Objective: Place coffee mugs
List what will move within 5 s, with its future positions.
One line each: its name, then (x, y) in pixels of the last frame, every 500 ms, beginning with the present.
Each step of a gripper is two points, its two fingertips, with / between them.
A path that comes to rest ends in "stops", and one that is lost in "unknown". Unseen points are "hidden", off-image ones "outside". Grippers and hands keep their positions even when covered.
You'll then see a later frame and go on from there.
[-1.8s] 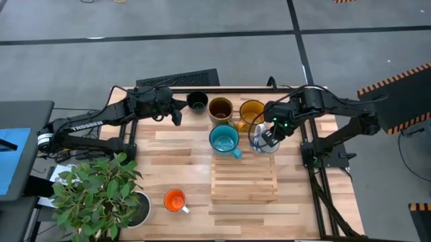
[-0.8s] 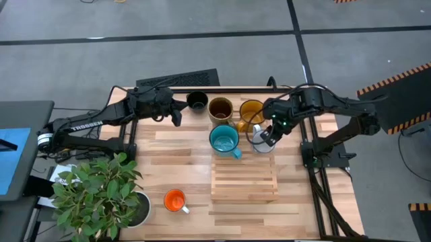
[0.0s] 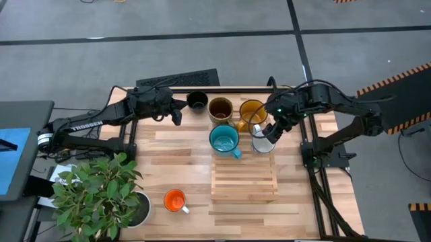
robot's left gripper: (188, 102)/(188, 102) (188, 102)/(188, 102) (187, 103)/(187, 103) (187, 103)/(187, 103) (187, 104)/(187, 104) (187, 104)/(187, 104) (187, 104)/(187, 104) (187, 104)/(187, 104) (188, 137)/(188, 139) (187, 176)/(181, 187) (184, 186)/(179, 196)
robot's right gripper: (265, 136)/(270, 131) (260, 131)/(265, 126) (261, 124)/(261, 124) (262, 125)/(262, 125) (257, 126)/(257, 126) (254, 128)/(254, 128) (255, 120)/(255, 120) (276, 113)/(276, 113) (276, 118)/(277, 117) (280, 116)/(281, 115) (280, 116)/(281, 115)

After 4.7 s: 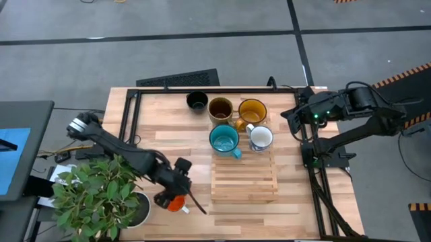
orange and white mug: (176, 201) (173, 199) (170, 196) (196, 191) (222, 186) (244, 179) (248, 171) (247, 170) (248, 167) (247, 166) (260, 170)
robot's left gripper: (187, 184)/(181, 194) (183, 186)/(178, 196) (176, 189)/(176, 189) (195, 171)/(195, 171) (223, 164)/(223, 164) (245, 169)/(245, 169) (246, 161)/(246, 161) (243, 162)/(243, 162) (243, 158)/(243, 158) (245, 155)/(245, 156) (239, 144)/(240, 151)
robot's right gripper: (280, 116)/(281, 115) (280, 116)/(281, 115) (280, 116)/(281, 115) (280, 116)/(281, 115) (278, 116)/(279, 115) (278, 121)/(278, 120) (273, 154)/(273, 153) (268, 172)/(265, 162) (261, 174)/(259, 163) (258, 168)/(258, 165) (270, 170)/(270, 167)

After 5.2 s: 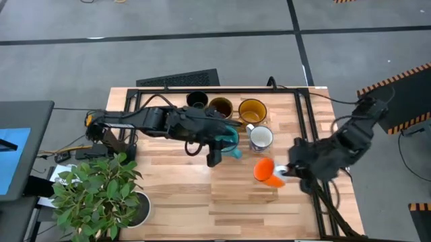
orange and white mug: (269, 173) (268, 167) stops
robot's left gripper: (235, 135)/(236, 144) (237, 130)/(238, 138) (237, 121)/(240, 129) (237, 119)/(240, 126) (237, 119)/(240, 126) (235, 119)/(237, 127) (222, 121)/(224, 129) (199, 92)/(202, 98) (195, 94)/(195, 94) (185, 90)/(188, 92) (181, 100)/(188, 101)
robot's right gripper: (282, 175)/(282, 171) (278, 173)/(278, 170) (276, 173)/(276, 170) (275, 172)/(276, 168) (276, 176)/(277, 166) (290, 177)/(287, 167) (292, 154)/(288, 144) (286, 146)/(284, 136) (280, 134)/(280, 126) (277, 136)/(278, 127) (276, 137)/(277, 129)

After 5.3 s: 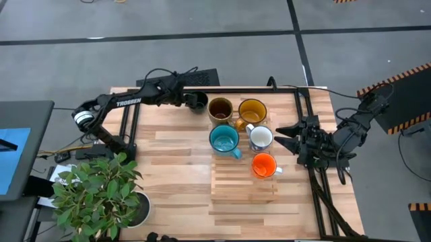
black mug: (197, 102) (197, 102) (200, 110) (183, 113) (191, 133) (205, 157) (219, 181) (225, 183) (229, 175) stops
robot's left gripper: (186, 100)/(192, 101) (189, 106)/(196, 106) (193, 108)/(194, 109) (177, 102)/(178, 103) (178, 143)/(179, 143) (204, 172)/(204, 172) (228, 172)/(228, 172) (232, 168)/(232, 169) (235, 159)/(233, 166) (227, 139)/(225, 148) (205, 131)/(205, 131)

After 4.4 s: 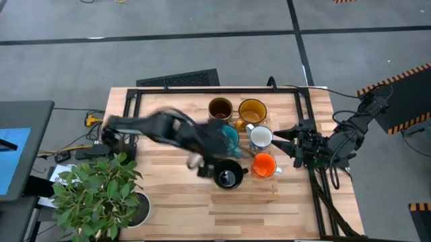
robot's left gripper: (231, 149)/(229, 159) (209, 130)/(209, 130) (183, 128)/(183, 128) (170, 133)/(170, 133) (166, 133)/(166, 133) (169, 137)/(169, 137) stops
robot's right gripper: (272, 141)/(273, 133) (270, 135)/(273, 128) (269, 129)/(272, 122) (269, 127)/(269, 126) (273, 134)/(273, 134) (277, 140)/(277, 140) (289, 139)/(288, 139) (278, 147)/(278, 147) (272, 148)/(272, 147) (269, 146)/(269, 145) (269, 146)/(269, 145)

